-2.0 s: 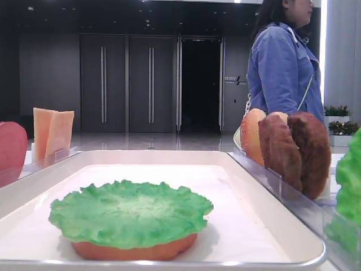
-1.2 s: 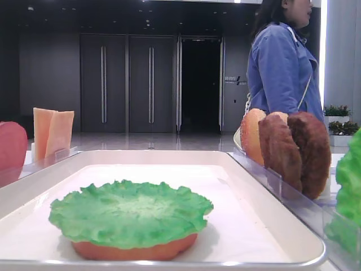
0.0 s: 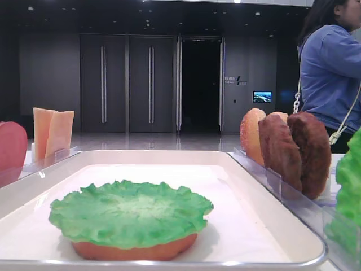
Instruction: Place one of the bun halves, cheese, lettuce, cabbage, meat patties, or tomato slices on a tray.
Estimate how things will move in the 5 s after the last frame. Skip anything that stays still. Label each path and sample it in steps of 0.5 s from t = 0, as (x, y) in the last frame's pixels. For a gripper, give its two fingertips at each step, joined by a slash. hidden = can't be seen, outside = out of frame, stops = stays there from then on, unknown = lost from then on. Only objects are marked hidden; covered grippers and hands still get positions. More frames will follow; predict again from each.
black robot gripper: outside outside outside outside outside outside outside outside (29, 84)/(0, 85) (41, 103)/(0, 105) (53, 115)/(0, 117)

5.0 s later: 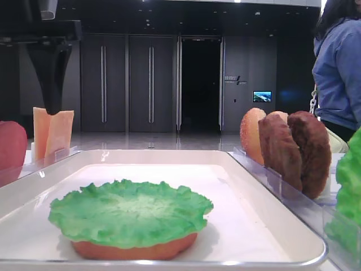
red tomato slice: (6, 157) (6, 157) (6, 157) (6, 156) (6, 156) (15, 135) (24, 115) (60, 98) (95, 88) (120, 124) (140, 142)
black robot gripper: (53, 113)/(0, 116) (52, 135)/(0, 136) (38, 141)/(0, 141) (23, 145)/(0, 143) (9, 144)/(0, 142) (16, 117)/(1, 116) (24, 89)/(1, 90) (55, 69)/(28, 74) (86, 58)/(60, 68) (112, 91)/(85, 101) (130, 110)/(105, 120)

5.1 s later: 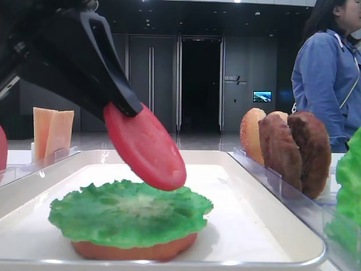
red tomato slice: (145, 146) (147, 161) (149, 158) (145, 166) (141, 174) (136, 186) (130, 199) (128, 203) stops
black robot gripper: (134, 115)/(110, 124) (137, 130)/(112, 141) (139, 128)/(115, 139) (139, 135)/(109, 154) (140, 142)/(103, 168) (113, 122)/(75, 146) (78, 94)/(40, 113) (26, 81)/(0, 93) outside outside outside

